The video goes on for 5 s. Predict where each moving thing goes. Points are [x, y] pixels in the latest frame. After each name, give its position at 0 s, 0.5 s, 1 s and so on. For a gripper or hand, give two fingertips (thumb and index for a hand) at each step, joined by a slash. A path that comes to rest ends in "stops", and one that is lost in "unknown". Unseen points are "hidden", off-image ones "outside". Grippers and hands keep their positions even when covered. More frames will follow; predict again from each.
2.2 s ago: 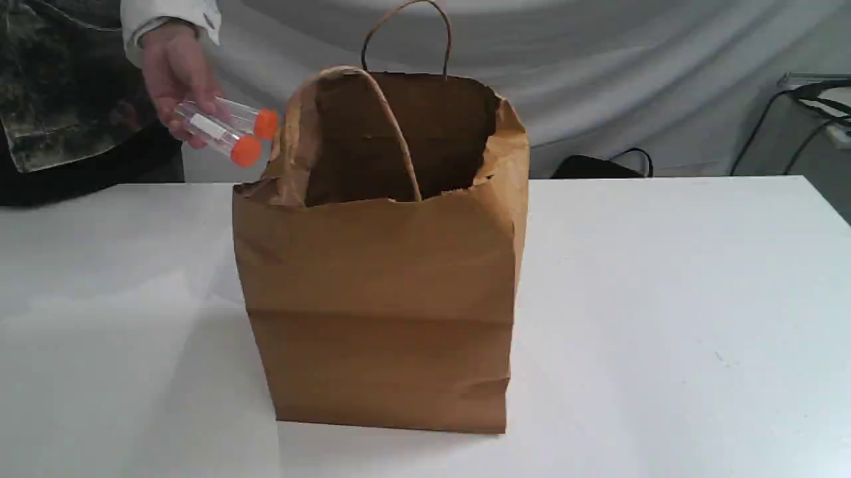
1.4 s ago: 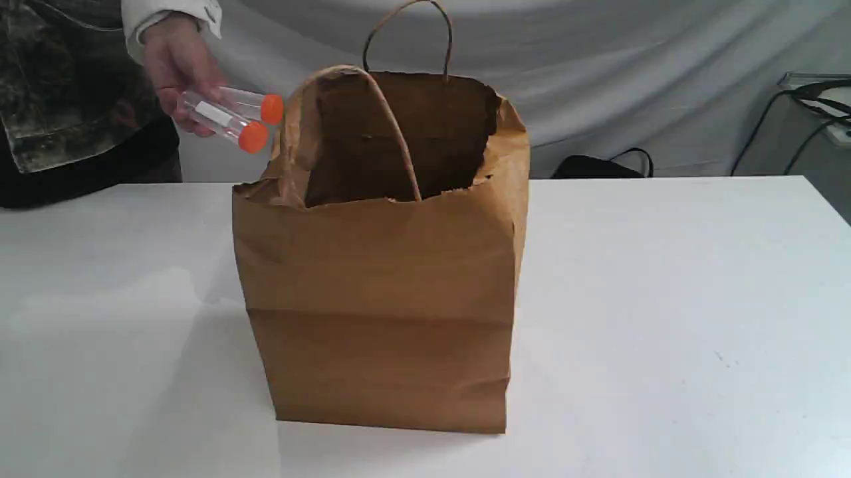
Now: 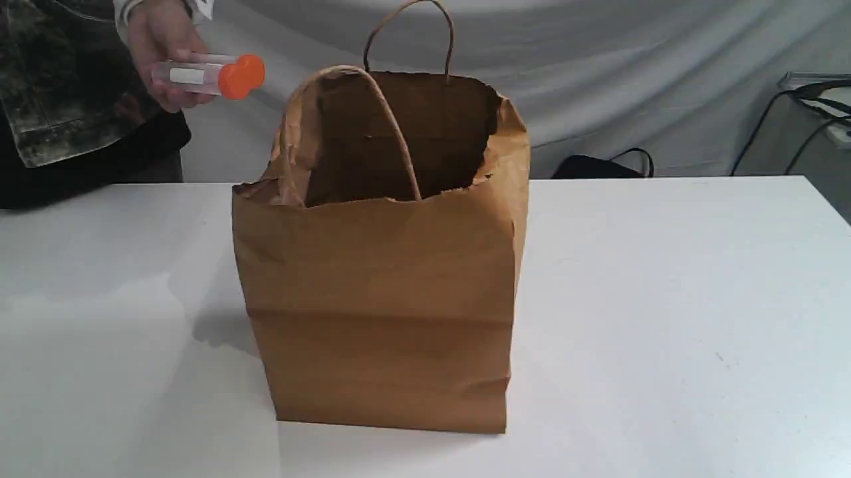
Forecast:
brown paper bag: [382, 256] [382, 256] [382, 256] [382, 256] [382, 256] [382, 256] [382, 256] [382, 256] [378, 254] [375, 251] [387, 235]
clear tube with orange cap: [199, 78] [215, 82] [220, 83] [214, 83] [215, 83] [221, 86] [228, 84] [230, 90] stops
clear tube with orange cap: [219, 69] [232, 71] [236, 72] [229, 72] [231, 72] [236, 75] [243, 74] [245, 80] stops
left gripper: outside outside outside [212, 33]/[221, 19] [282, 50]/[291, 34] [333, 68]/[344, 53] [345, 98]/[361, 85] [314, 138]/[368, 119] [314, 147]/[362, 116] [314, 155]/[356, 113] [326, 143]/[359, 103]
hand on the right: [185, 57]/[210, 96] [202, 59]/[223, 99] [208, 60]/[228, 100] [200, 61]/[222, 100] [199, 62]/[222, 102] [205, 65]/[228, 104] [217, 63]/[237, 101] [221, 68]/[241, 106] stops

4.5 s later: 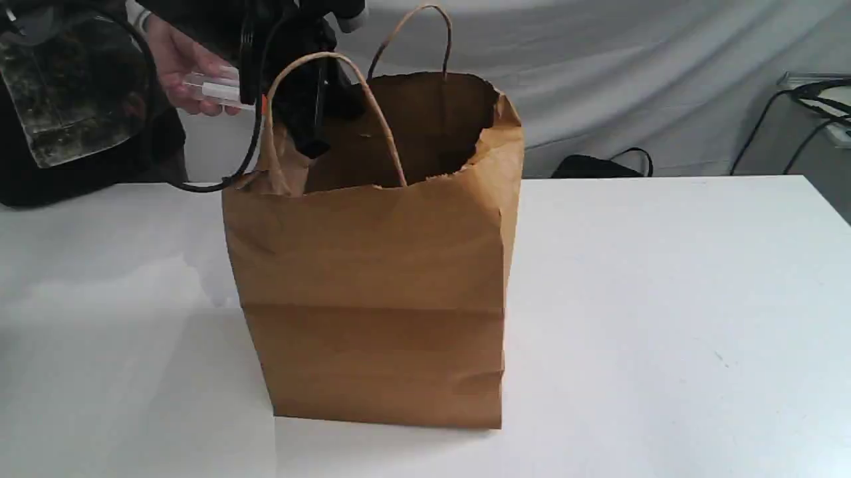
brown paper bag: [375, 251] [387, 235] [389, 233] [388, 233] [387, 234] [393, 237] [370, 217] [380, 215] [399, 219] [396, 217] [379, 229]
left gripper: [314, 155]/[356, 113] [326, 143]/[359, 103] [328, 142]/[359, 104] [327, 144]/[359, 107] [326, 146]/[359, 111] [328, 141]/[353, 110] [294, 86]/[328, 54] outside outside outside outside
right gripper: outside outside outside outside [363, 74]/[425, 11] [380, 129]/[398, 106] [353, 153]/[356, 134] outside outside outside outside

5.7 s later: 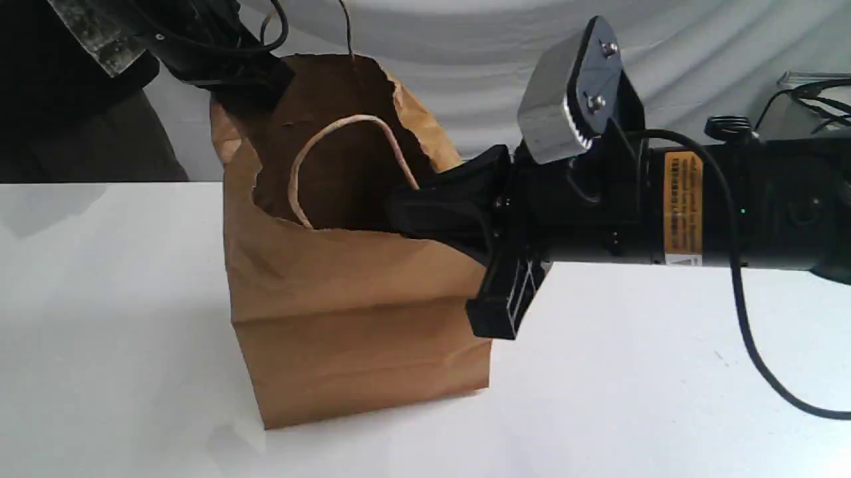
left gripper: [263, 113]/[285, 88] [282, 116]/[295, 98] [265, 48]/[275, 30] outside outside outside outside outside outside outside outside
right gripper: [387, 215]/[390, 200] [371, 168]/[422, 100] [384, 121]/[455, 37] outside outside outside outside outside outside outside outside

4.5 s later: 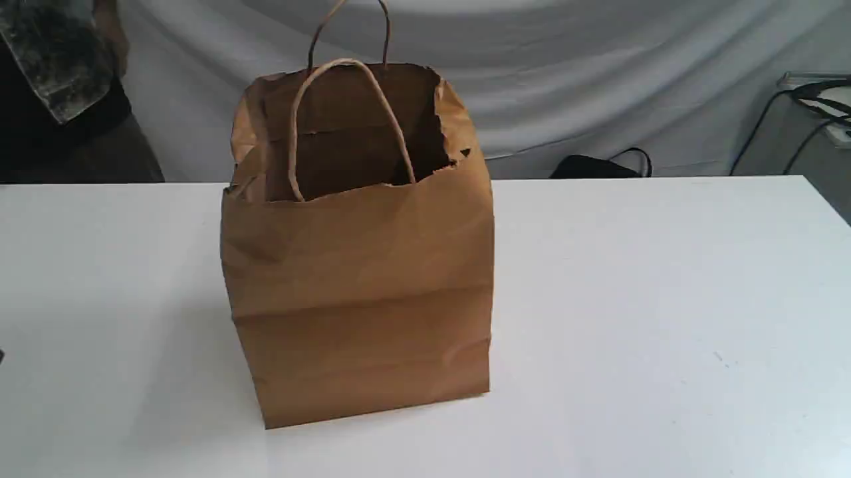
hand on the right: [117, 64]/[122, 76] outside outside outside outside [109, 80]/[116, 90] [136, 90]/[142, 102] [184, 85]/[193, 96] [232, 80]/[244, 91] [281, 74]/[295, 85] [294, 79]/[309, 90]

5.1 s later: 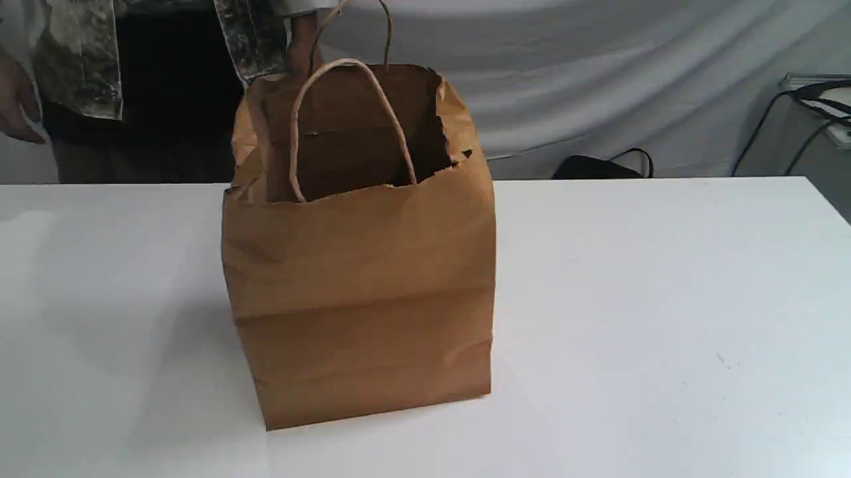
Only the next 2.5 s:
hand on the right: [296, 80]/[311, 90] [295, 80]/[310, 90] [293, 78]/[307, 89] [281, 78]/[296, 88] [269, 77]/[285, 87] [257, 77]/[274, 86]

